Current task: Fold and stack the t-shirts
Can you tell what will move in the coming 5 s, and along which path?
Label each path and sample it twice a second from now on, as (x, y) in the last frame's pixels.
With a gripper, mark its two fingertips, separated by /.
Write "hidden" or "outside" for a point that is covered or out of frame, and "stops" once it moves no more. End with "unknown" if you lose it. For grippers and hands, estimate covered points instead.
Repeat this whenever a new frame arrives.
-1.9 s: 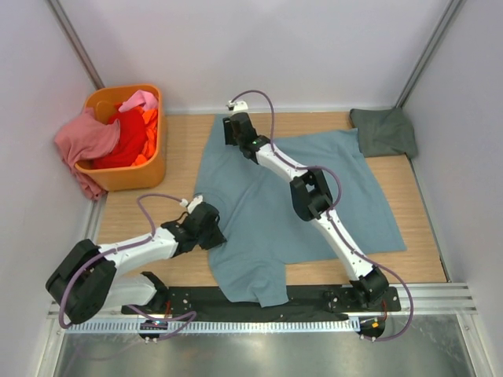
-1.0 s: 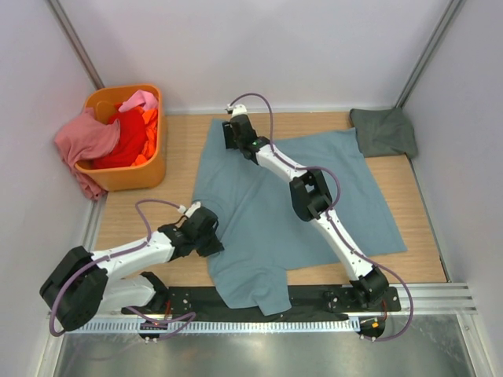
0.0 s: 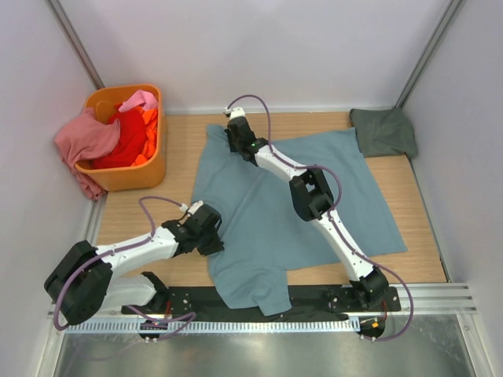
robot's left gripper: (220, 251)/(221, 250) (220, 251)/(221, 250) (221, 250)/(221, 250) (219, 252)/(219, 252) (219, 253)/(219, 253) (220, 253)/(220, 253) (224, 252)/(224, 252) (229, 251)/(231, 250) (202, 216)/(220, 211) (208, 144)/(219, 141) (208, 153)/(217, 151)
robot's right gripper: (233, 142)/(233, 142) (256, 109)/(276, 109) (257, 106)/(276, 105) (232, 131)/(248, 126) (235, 141)/(250, 136) (243, 139)/(247, 137) (254, 127)/(254, 127) (261, 121)/(280, 120) (265, 101)/(290, 100) (288, 163)/(313, 165) (300, 169)/(325, 171)

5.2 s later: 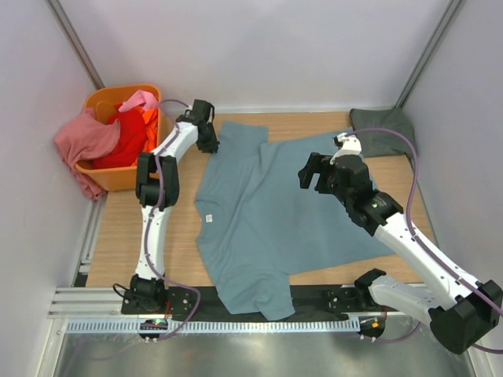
blue-grey t-shirt: (289, 211) (285, 210) (271, 201) (270, 200) (270, 200) (270, 201) (270, 202) (269, 203) stops
robot's left gripper: (215, 152)/(217, 151) (211, 145)/(211, 145) (194, 136)/(194, 136) (185, 124)/(202, 117) (192, 176)/(215, 172) (169, 221)/(192, 215) (168, 223)/(191, 217) (168, 223)/(191, 217) (168, 224)/(191, 218) (187, 262)/(207, 257) (211, 297)/(235, 300)
robot's right gripper: (300, 173)/(325, 175) (302, 176)/(328, 178) (300, 179)/(325, 181) (298, 181)/(323, 183) (261, 232)/(282, 224) (232, 315)/(245, 295) (226, 302)/(236, 284) (233, 287)/(233, 287) (231, 282)/(246, 260) (275, 221)/(299, 217) (280, 223)/(304, 220)

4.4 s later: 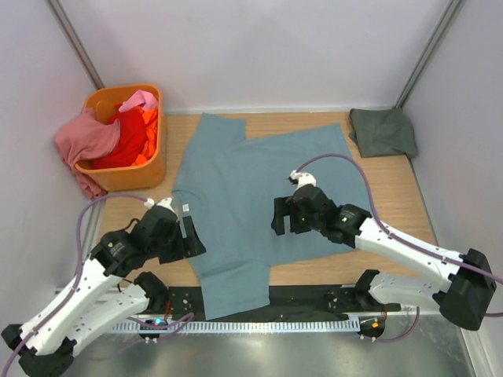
blue-grey t-shirt: (268, 206) (268, 206) (268, 206) (268, 205) (268, 205) (268, 204) (268, 203) (265, 199) (263, 193) (263, 187) (263, 184)
robot's left gripper: (185, 254)/(205, 249) (209, 295)/(233, 298) (212, 303)/(232, 304) (222, 301)/(222, 301) (218, 291)/(219, 291) (216, 281)/(216, 281) (213, 280)/(213, 280) (199, 275)/(199, 275) (205, 254)/(205, 254) (201, 208)/(201, 208) (193, 193)/(193, 193)
robot's right gripper: (272, 226)/(296, 221) (278, 222)/(303, 219) (283, 222)/(308, 220) (299, 220)/(327, 221) (377, 202)/(391, 228) (368, 233)/(375, 255) (374, 237)/(375, 242) (368, 236)/(368, 236) (369, 207)/(369, 207) (351, 193)/(351, 193) (348, 181)/(348, 181)

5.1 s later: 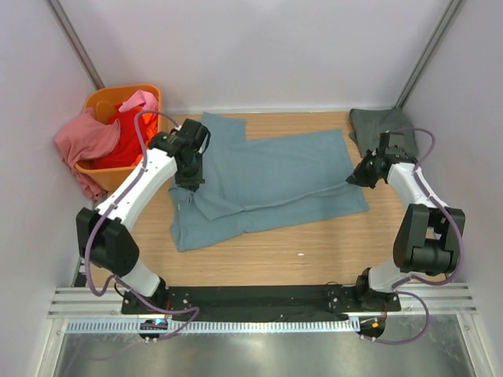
blue-grey t-shirt: (263, 183) (263, 181) (263, 181) (263, 181) (263, 181) (263, 181) (263, 181) (263, 181) (273, 183) (275, 187) (275, 192)
robot's left gripper: (194, 189)/(194, 189) (194, 176)/(194, 176) (191, 172)/(194, 172) (170, 181)/(193, 176) (175, 237)/(196, 226) (176, 236)/(190, 227) (182, 231)/(182, 231) (180, 232)/(181, 232) (181, 228)/(181, 228) (177, 241)/(192, 231) (185, 224)/(198, 219)
robot's right gripper: (348, 180)/(348, 180) (347, 178)/(347, 178) (341, 175)/(342, 176) (347, 154)/(365, 165) (352, 199)/(365, 215) (353, 197)/(366, 213) (356, 199)/(369, 215) (359, 203)/(365, 210) (377, 208)/(377, 208) (375, 210)/(386, 229) (302, 165)/(318, 171)

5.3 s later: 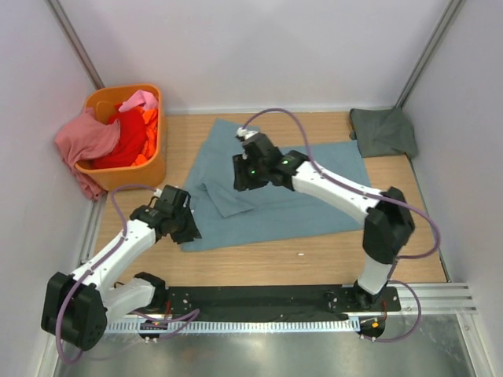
robot's left gripper: (194, 238)/(200, 236) (191, 246)/(195, 244) (189, 250)/(193, 248) (188, 250)/(192, 248) (188, 249)/(191, 248) (188, 249)/(191, 248) (188, 250)/(191, 248) (186, 248)/(193, 244) (201, 210)/(211, 205) (206, 212)/(216, 208) (206, 211)/(215, 208)
robot's right gripper: (237, 185)/(247, 183) (224, 211)/(234, 206) (217, 218)/(226, 212) (222, 218)/(230, 212) (226, 215)/(226, 215) (227, 203)/(228, 203) (248, 177)/(248, 177) (253, 169)/(270, 162) (286, 190)/(304, 192) (294, 216)/(311, 221) (296, 227)/(313, 235)

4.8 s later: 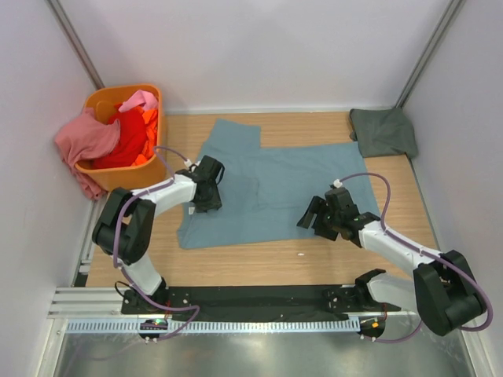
blue-grey t-shirt: (275, 192) (275, 192) (275, 192) (275, 192) (275, 192) (277, 194) (282, 200) stops
robot's left gripper: (207, 210)/(216, 208) (201, 176)/(216, 172) (209, 125)/(221, 119) (212, 129)/(224, 121) (226, 127)/(226, 127) (222, 114)/(222, 114) (224, 193)/(224, 193) (214, 212)/(215, 212) (215, 213)/(215, 213) (214, 214)/(214, 214) (213, 182)/(213, 182)
robot's right gripper: (298, 224)/(315, 232) (292, 200)/(311, 206) (285, 223)/(302, 226) (279, 222)/(295, 224) (279, 215)/(296, 217) (314, 122)/(336, 130) (329, 140)/(351, 149) (332, 132)/(352, 141) (341, 146)/(357, 153) (345, 149)/(345, 149) (347, 138)/(347, 139)

